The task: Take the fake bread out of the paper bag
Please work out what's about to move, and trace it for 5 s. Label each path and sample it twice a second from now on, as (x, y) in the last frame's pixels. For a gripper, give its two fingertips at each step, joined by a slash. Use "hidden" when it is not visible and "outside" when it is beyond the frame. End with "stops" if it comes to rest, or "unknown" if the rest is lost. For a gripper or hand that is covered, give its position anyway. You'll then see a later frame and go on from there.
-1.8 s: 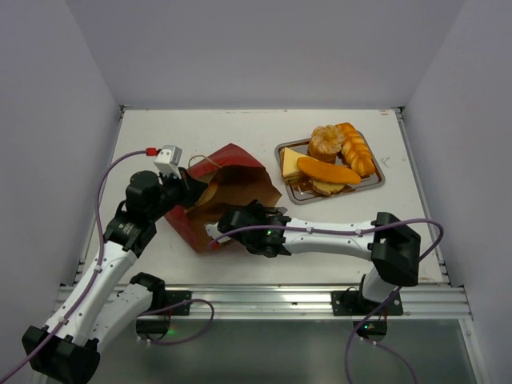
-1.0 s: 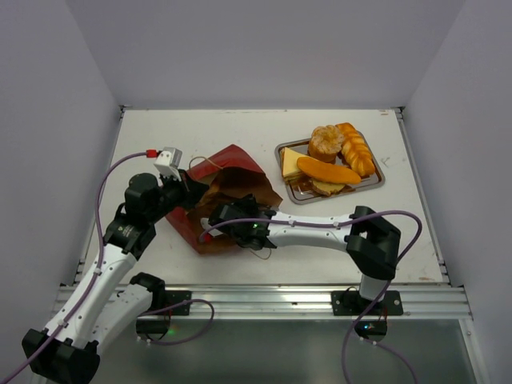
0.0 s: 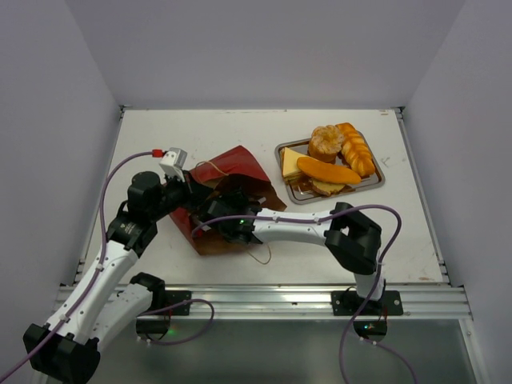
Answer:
red paper bag: (226, 201) (226, 200) (226, 199) (226, 198) (226, 198) (226, 198) (226, 198) (226, 198) (226, 194) (226, 191) (225, 189)
golden oblong bread loaf: hidden hidden hidden hidden hidden hidden hidden hidden (219, 189) (223, 192) (229, 193)
metal tongs: (229, 196) (227, 196) (228, 196) (230, 196) (233, 197) (234, 197) (232, 196) (231, 195) (236, 200) (249, 204) (259, 203)
robot's right gripper: (245, 197)/(239, 184) (242, 196)/(237, 185) (242, 193)/(241, 189) (250, 195)/(248, 191) (255, 198)/(253, 194) (247, 197)/(243, 188) (244, 197)/(240, 187) (243, 191)/(242, 189) (252, 195)/(251, 193) (263, 199)/(262, 197) (273, 196)/(273, 193)

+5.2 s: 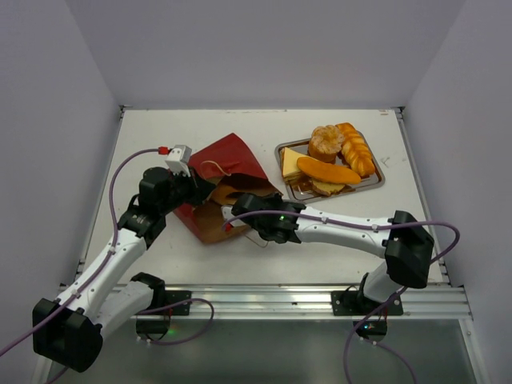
metal tongs: (261, 202) (264, 202) (264, 202) (261, 202) (261, 203) (262, 205) (268, 206) (271, 205) (275, 204) (278, 203) (279, 202)
robot's right gripper: (275, 196)/(274, 193) (283, 196)/(283, 193) (285, 202)/(284, 195) (285, 204)/(284, 193) (283, 207)/(281, 194) (285, 210)/(283, 198) (285, 211)/(282, 198) (286, 208)/(284, 198) (290, 206)/(289, 196) (293, 201)/(292, 196) (293, 201)/(293, 197)

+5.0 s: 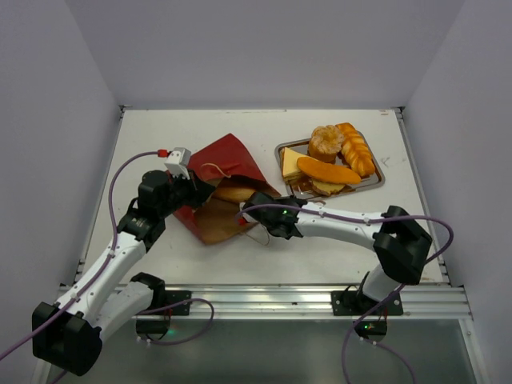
robot's right gripper: (293, 201)/(293, 196) (296, 202)/(296, 197) (295, 206)/(296, 201) (290, 209)/(291, 201) (289, 206)/(290, 196) (296, 213)/(298, 202) (296, 217)/(299, 204) stops

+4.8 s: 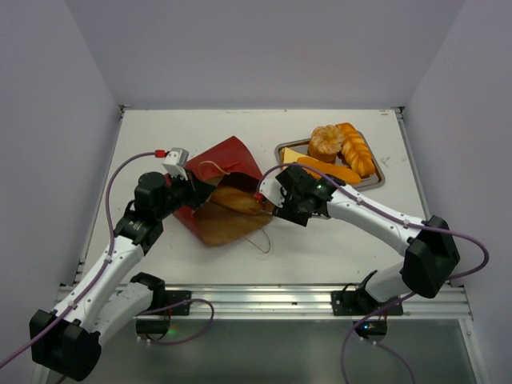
red paper bag: (223, 192) (223, 192) (223, 192) (223, 192) (222, 190) (219, 182) (214, 184) (209, 185) (207, 188) stops
golden oblong bread loaf: (235, 200) (235, 200) (235, 200) (236, 198) (241, 192) (249, 199) (280, 179) (311, 159) (331, 146) (329, 149) (328, 150)
metal tongs: (281, 208) (280, 210) (278, 209) (278, 207) (288, 203) (298, 211) (324, 202) (349, 193) (365, 187) (362, 189) (362, 190)
robot's left gripper: (214, 186)/(214, 186) (214, 186)/(214, 186) (214, 186)/(214, 186) (214, 186)/(214, 186) (211, 184)/(211, 184) (203, 172)/(203, 172) (186, 164)/(186, 164) (184, 164)/(184, 164) (185, 168)/(185, 168) (187, 173)/(187, 173) (188, 174)/(188, 174)
robot's right gripper: (297, 219)/(300, 206) (295, 222)/(299, 208) (291, 219)/(295, 205) (291, 218)/(294, 208) (299, 211)/(302, 201) (314, 223)/(316, 212) (339, 219)/(344, 208) (365, 206)/(374, 199) (364, 199)/(373, 193) (362, 203)/(370, 197) (360, 203)/(372, 196)

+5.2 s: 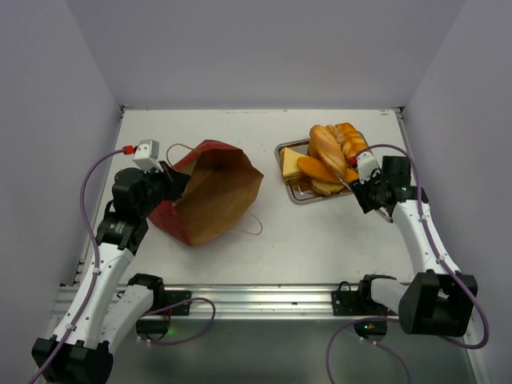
red paper bag: (206, 192) (207, 192) (209, 192) (218, 159) (208, 155) (205, 155) (197, 157) (190, 158) (195, 159) (201, 158) (206, 158)
metal tongs: (362, 190) (362, 190) (362, 186) (354, 189) (352, 191) (351, 192) (351, 193) (351, 194) (338, 206) (322, 220) (308, 233)
robot's left gripper: (188, 175)/(188, 175) (188, 175)/(188, 175) (191, 176)/(191, 176) (187, 149)/(187, 149) (177, 149)/(177, 149) (189, 151)/(189, 151) (186, 144)/(186, 144) (165, 140)/(165, 140) (159, 148)/(174, 136) (146, 138)/(168, 129) (137, 153)/(165, 151)
robot's right gripper: (360, 203)/(372, 195) (361, 202)/(373, 194) (360, 197)/(371, 189) (349, 201)/(357, 194) (346, 204)/(354, 197) (346, 205)/(353, 198) (346, 207)/(353, 200) (346, 207)/(353, 200) (346, 210)/(353, 202) (328, 242)/(330, 232) (316, 246)/(322, 221)

